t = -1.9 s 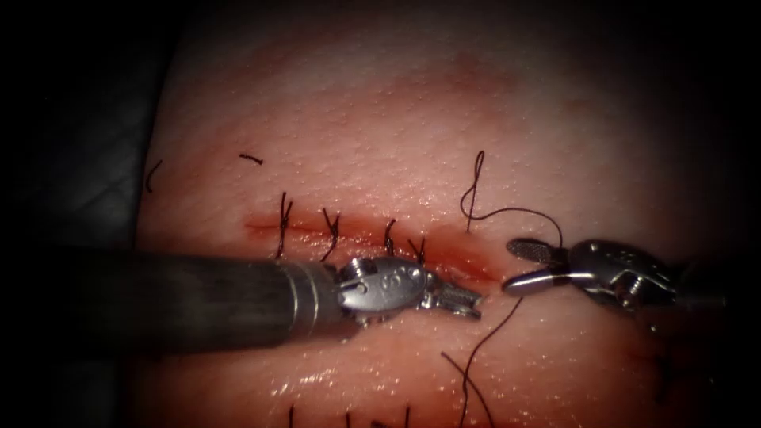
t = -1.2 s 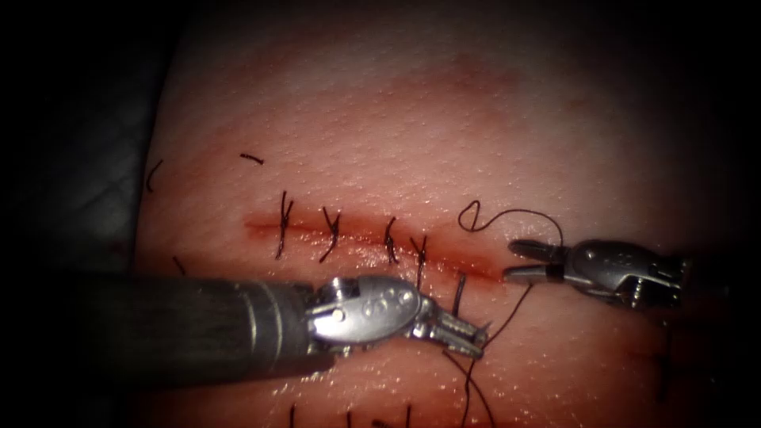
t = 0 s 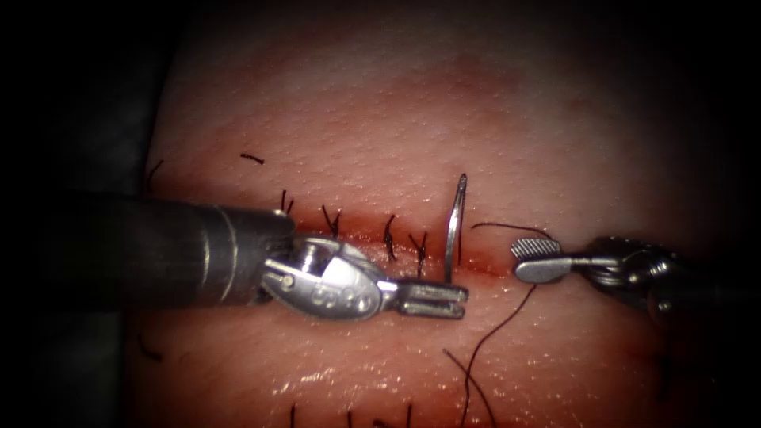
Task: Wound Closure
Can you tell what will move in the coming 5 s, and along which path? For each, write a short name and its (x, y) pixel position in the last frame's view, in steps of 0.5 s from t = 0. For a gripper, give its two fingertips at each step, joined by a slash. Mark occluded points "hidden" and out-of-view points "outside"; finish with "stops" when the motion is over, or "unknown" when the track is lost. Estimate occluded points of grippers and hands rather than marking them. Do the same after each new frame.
curved suture needle: (454, 235) (466, 250) (469, 249) (471, 251) (477, 255) (496, 258) (515, 261) (511, 271) (506, 274) (497, 264) (487, 250)
left gripper: (467, 294)/(464, 313) (476, 313)/(471, 332) (478, 311)/(474, 328) (481, 315)/(476, 332) (483, 316)/(477, 334) (476, 299)/(471, 313) (469, 282)/(466, 293) (458, 260)/(456, 268) (453, 263)/(450, 272) (453, 264)/(448, 274) (453, 263)/(447, 277)
right gripper: (512, 247)/(515, 272) (490, 240)/(493, 259) (474, 233)/(473, 254) (460, 245)/(457, 259) (452, 256)/(450, 262) (472, 246)/(470, 252) (492, 235)/(491, 242) (489, 241)/(487, 249) (484, 241)/(482, 249) (480, 226)/(476, 237) (476, 207)/(470, 221)

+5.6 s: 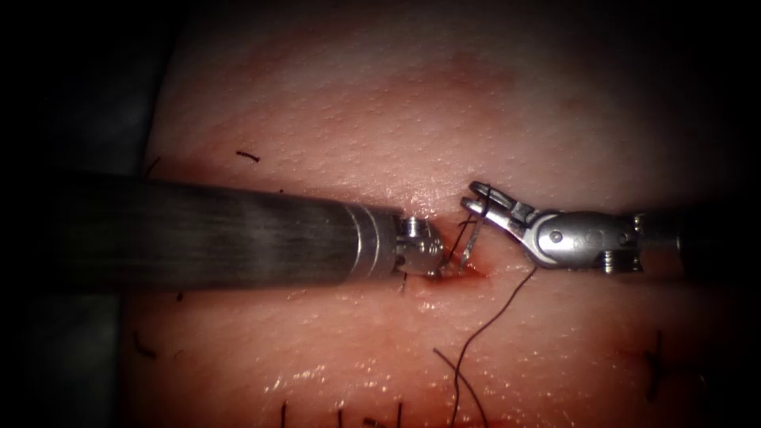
curved suture needle: (474, 234) (467, 241) (467, 247) (476, 245) (472, 240) (465, 240) (461, 241) (458, 252) (455, 263) (451, 274) (448, 285)
left gripper: (454, 263)/(446, 281) (455, 264)/(447, 279) (451, 264)/(442, 283) (436, 260)/(436, 292) (447, 338)/(448, 355) (452, 329)/(453, 342) (451, 338)/(451, 348) (441, 341)/(440, 351) stops
right gripper: (471, 184)/(463, 202) (460, 201)/(452, 219) (457, 227)/(447, 245) (463, 224)/(453, 241) (463, 215)/(454, 232) (455, 206)/(448, 220) (447, 204)/(442, 218) (441, 216)/(438, 227) (438, 234)/(435, 243) (435, 251)/(432, 259) (432, 269)/(429, 275)

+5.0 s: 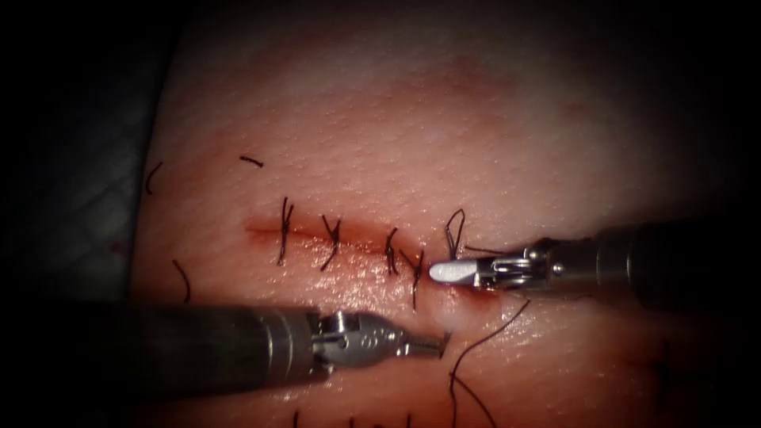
curved suture needle: (448, 285) (455, 279) (462, 273) (468, 267) (461, 266) (453, 264) (448, 294) (439, 333) (423, 284) (411, 269) (401, 293)
black suture thread: (487, 317) (493, 313) (499, 308) (505, 303) (500, 305) (495, 307) (493, 314) (492, 323) (480, 315) (465, 310) (449, 309)
left gripper: (442, 345)/(441, 355) (455, 324)/(449, 350) (467, 303)/(457, 344) (479, 282)/(465, 338) (481, 288)/(472, 326) (483, 294)/(480, 314) (466, 299)/(463, 313) (445, 311)/(441, 324) (411, 311)/(407, 333) (391, 332)/(388, 357) (382, 367)/(380, 392)
right gripper: (432, 269)/(429, 275) (463, 264)/(461, 270) (494, 260)/(492, 266) (526, 256)/(523, 262) (520, 260)/(518, 266) (515, 264)/(512, 270) (508, 267)/(505, 273) (502, 269)/(499, 275) (495, 279)/(495, 314) (486, 277)/(482, 330) (475, 268)/(463, 324)

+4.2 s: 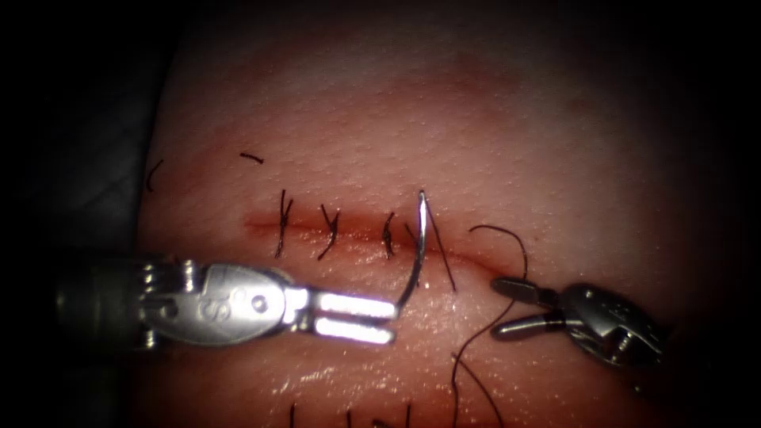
curved suture needle: (416, 256) (407, 279) (397, 299) (385, 309) (373, 319) (291, 321) (233, 294) (225, 280) stops
black suture thread: (474, 310) (459, 310) (446, 308) (447, 305) (447, 301) (402, 315) (369, 300) (362, 297) (360, 306) (358, 314) (352, 321)
left gripper: (396, 310)/(392, 336) (387, 346)/(384, 371) (378, 376)/(376, 401) (368, 384)/(365, 409) (357, 392)/(353, 416) (273, 390)/(272, 413) (214, 357)/(214, 380) (208, 340)/(207, 363) (210, 341)/(209, 364) stops
right gripper: (492, 283)/(493, 333) (482, 274)/(474, 328) (470, 270)/(457, 323) (454, 289)/(445, 320) (439, 308)/(434, 317) (396, 397)/(392, 407) (422, 345)/(416, 386) (441, 314)/(436, 367) (429, 351)/(425, 386) (417, 387)/(414, 405) outside

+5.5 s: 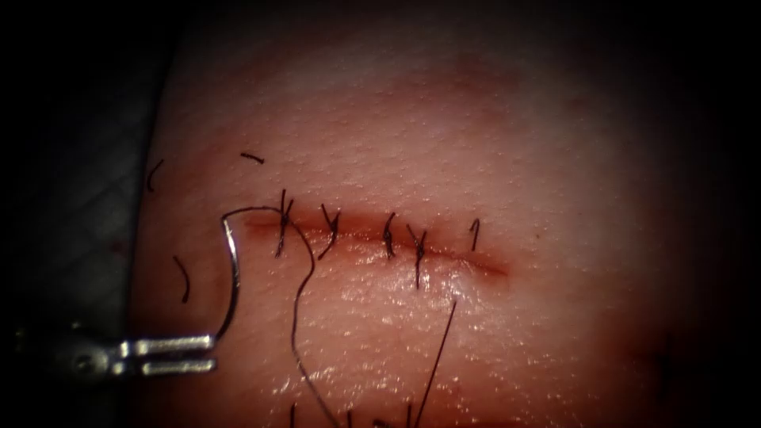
curved suture needle: (230, 283) (208, 256) (189, 230) (190, 226) (191, 228) (191, 229) (197, 230) (201, 232) (206, 237) (213, 248) (230, 299)
black suture thread: (345, 327) (334, 318) (319, 295) (318, 290) (319, 290) (321, 290) (325, 288) (329, 288) (335, 288) (339, 290) (346, 299)
left gripper: (214, 342)/(214, 365) (195, 311)/(196, 334) (182, 277)/(185, 299) (184, 272)/(187, 293) (187, 275)/(189, 296) (187, 277)/(189, 298) (193, 279)/(197, 301) (198, 282)/(202, 303) (204, 287)/(207, 309) (213, 300)/(215, 322) (213, 302)/(221, 363)
right gripper: outside outside (552, 279)/(535, 348) (517, 207)/(494, 269) (485, 175)/(463, 232) (472, 199)/(468, 208) (466, 178)/(463, 187) (468, 163)/(464, 171) (473, 152)/(469, 161) (474, 148)/(470, 156) (523, 133)/(519, 162)

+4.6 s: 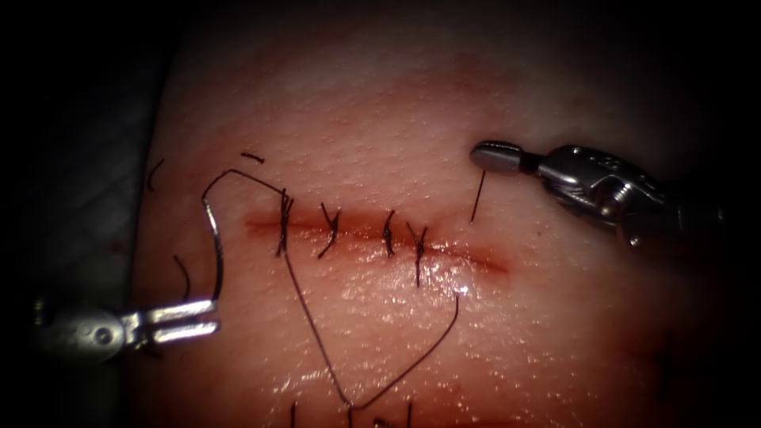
curved suture needle: (214, 252) (235, 316) (251, 363) (251, 363) (251, 363) (251, 363) (252, 363) (263, 372) (274, 382) (302, 369) (306, 365)
black suture thread: (340, 291) (348, 302) (353, 310) (353, 310) (353, 310) (353, 310) (354, 311) (361, 318) (368, 326) (392, 317) (400, 305)
left gripper: (215, 304)/(218, 327) (212, 301)/(222, 376) (193, 296)/(211, 420) (187, 237)/(205, 336) (211, 200)/(230, 267) (236, 198)/(255, 255) (260, 200)/(279, 250) (284, 212)/(295, 244) (308, 223)/(311, 237) (361, 200)/(362, 212) (385, 206)/(385, 217)
right gripper: (473, 147)/(470, 156) (541, 128)/(536, 164) (592, 120)/(583, 176) (565, 138)/(554, 193) (561, 151)/(548, 205) (560, 154)/(546, 210) (553, 160)/(540, 215) (476, 212)/(469, 246) (399, 264)/(397, 278) (314, 281)/(312, 293) (288, 274)/(286, 287)

